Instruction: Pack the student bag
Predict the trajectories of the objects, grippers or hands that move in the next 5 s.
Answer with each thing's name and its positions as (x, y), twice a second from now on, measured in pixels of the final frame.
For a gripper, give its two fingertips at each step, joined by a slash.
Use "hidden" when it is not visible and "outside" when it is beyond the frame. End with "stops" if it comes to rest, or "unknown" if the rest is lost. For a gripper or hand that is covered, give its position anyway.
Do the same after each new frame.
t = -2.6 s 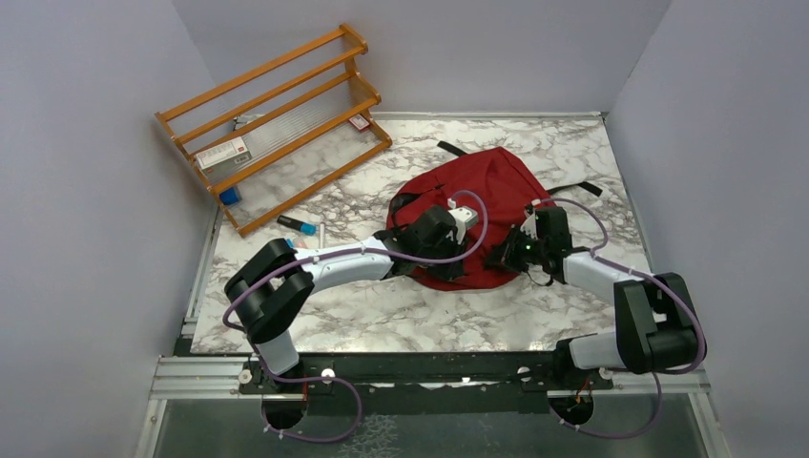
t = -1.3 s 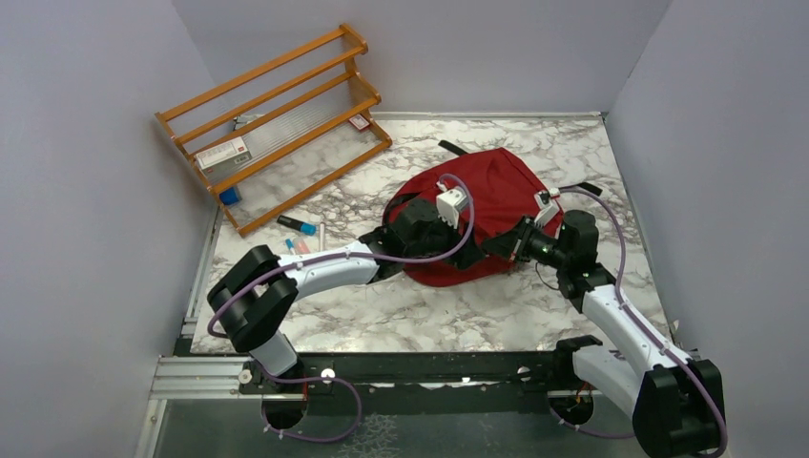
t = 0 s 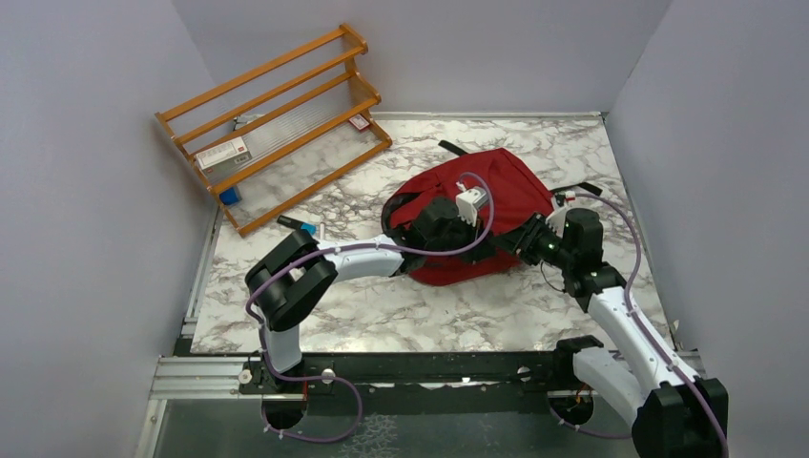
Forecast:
robot's left gripper: (495, 250)/(495, 250) (491, 254)/(491, 254) (491, 260)/(491, 260) (490, 263)/(490, 263) (494, 257)/(495, 258) (500, 253)/(502, 254) (482, 250)/(491, 254) (478, 256)/(489, 260) (476, 259)/(486, 265) (479, 266)/(489, 273) (480, 274)/(486, 279)
robot's right gripper: (491, 239)/(495, 242) (503, 247)/(516, 259) (490, 254)/(502, 268) (487, 259)/(491, 265) (487, 262)/(487, 262) (486, 264)/(486, 265) (488, 270)/(488, 270) (488, 276)/(488, 276) stops

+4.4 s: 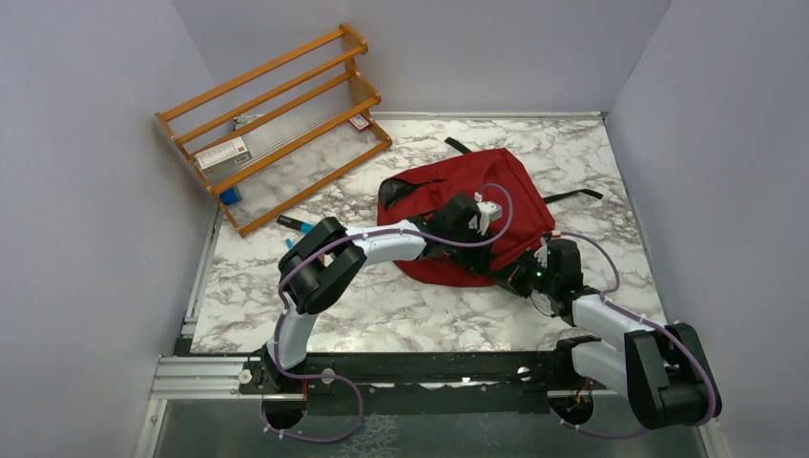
robot's left gripper: (478, 264)/(488, 271) (478, 273)/(486, 280) (483, 274)/(483, 274) (481, 261)/(481, 261) (477, 259)/(477, 259) (465, 258)/(465, 258) (431, 242)/(431, 242) (406, 222)/(406, 222) (413, 214)/(413, 214) stops
robot's right gripper: (488, 276)/(488, 276) (489, 278)/(489, 278) (489, 278)/(489, 278) (489, 278)/(489, 278) (489, 278)/(489, 278) (489, 275)/(489, 275) (491, 274)/(491, 274) (498, 270)/(498, 270) (509, 240)/(521, 247) (482, 229)/(497, 229) (418, 235)/(431, 222)

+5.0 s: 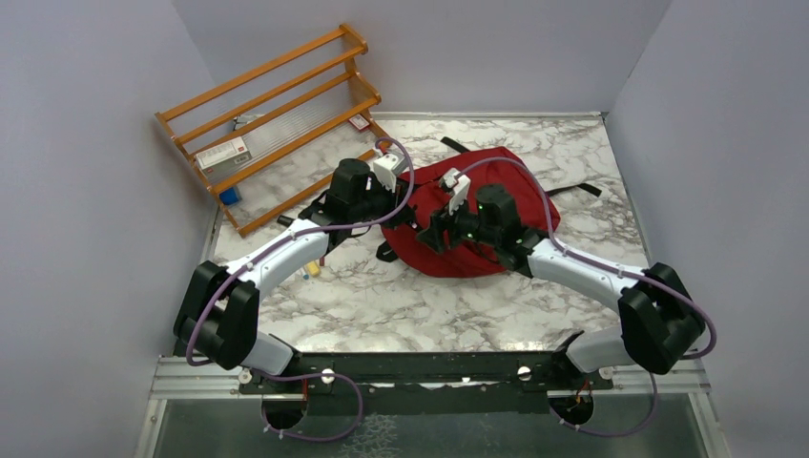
robot's left gripper: (415, 212)/(415, 212) (415, 213)/(415, 213) (414, 213)/(414, 213) (410, 211)/(410, 211) (395, 189)/(395, 189) (400, 177)/(400, 177) (399, 175)/(399, 175) (402, 175)/(402, 175) (403, 176)/(403, 176) (403, 177)/(403, 177) (407, 187)/(407, 187)
robot's right gripper: (418, 235)/(431, 221) (418, 234)/(428, 221) (424, 240)/(427, 235) (426, 247)/(426, 247) (427, 257)/(427, 257) (431, 271)/(431, 271) (424, 241)/(434, 233) (405, 213)/(420, 212) (391, 203)/(407, 201) (392, 210)/(396, 209) (401, 226)/(401, 226)

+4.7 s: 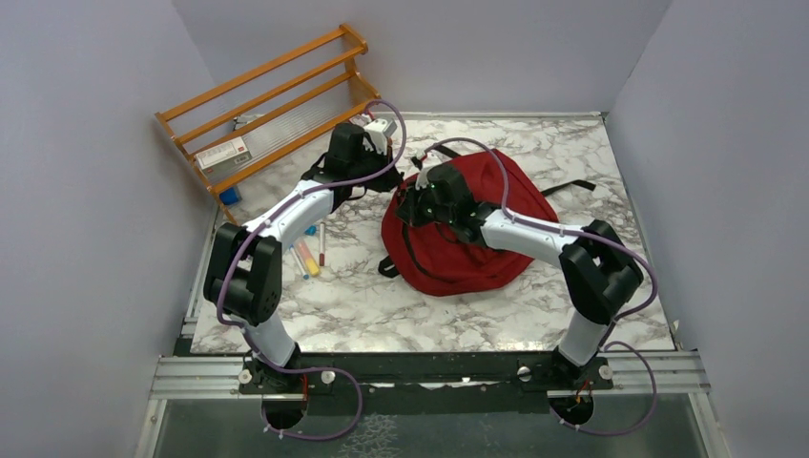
red backpack: (469, 223) (471, 231) (471, 239) (472, 246) (473, 249) (469, 247) (455, 235) stops
robot's left gripper: (403, 179)/(403, 179) (408, 189)/(408, 189) (413, 195)/(413, 195) (415, 198)/(415, 198) (421, 205)/(421, 205) (393, 164)/(408, 166) (366, 175)/(384, 176) (386, 179)/(404, 184) (446, 221)/(460, 233) (466, 230)/(477, 245) (466, 231)/(476, 247)
robot's right gripper: (395, 214)/(395, 214) (401, 233)/(401, 233) (408, 248)/(408, 248) (413, 276)/(413, 276) (418, 282)/(418, 282) (416, 264)/(416, 263) (397, 210)/(405, 207) (448, 212)/(461, 212) (504, 241)/(514, 249) (501, 243)/(508, 252) (496, 239)/(502, 248)

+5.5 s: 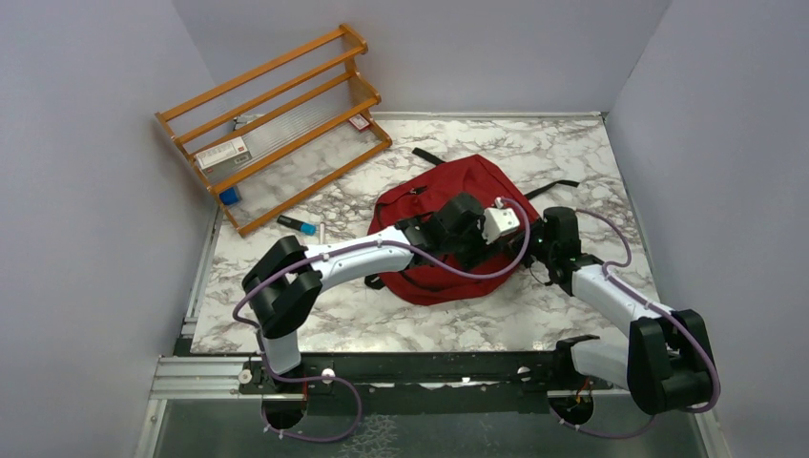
robot's left gripper: (475, 237)/(485, 257) (474, 242)/(482, 264) (478, 243)/(483, 258) (480, 250)/(481, 251) (480, 249)/(481, 251) (481, 248)/(483, 251) (480, 247)/(484, 254) (477, 243)/(481, 250) (476, 242)/(478, 246) (471, 240)/(471, 240) (461, 231)/(461, 231)

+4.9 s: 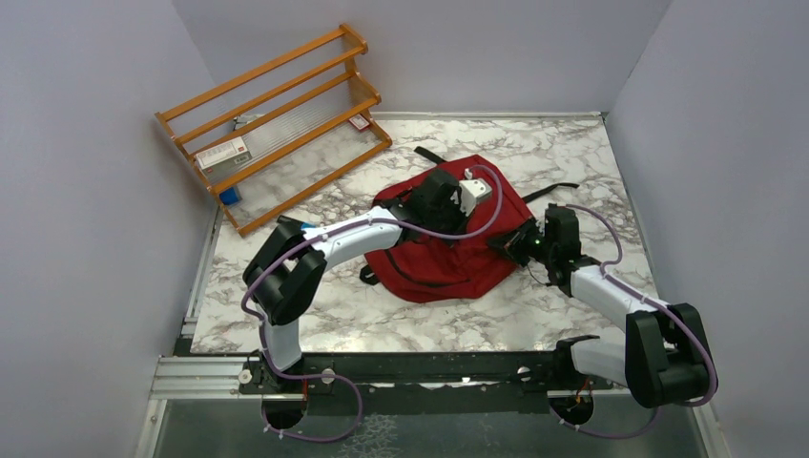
robot's left gripper: (464, 234)/(464, 234) (443, 209)/(443, 209) (421, 180)/(421, 180) (419, 180)/(421, 180) (397, 163)/(415, 167) (375, 188)/(398, 191) (316, 192)/(340, 187) (308, 223)/(331, 216) (319, 237)/(333, 233) (324, 235)/(332, 233) (333, 237)/(335, 236)
robot's right gripper: (488, 243)/(488, 243) (488, 245)/(488, 245) (501, 245)/(501, 245) (505, 244)/(506, 245) (505, 215)/(517, 218) (457, 210)/(473, 206) (443, 220)/(460, 214) (450, 220)/(469, 213) (453, 228)/(472, 222) stops

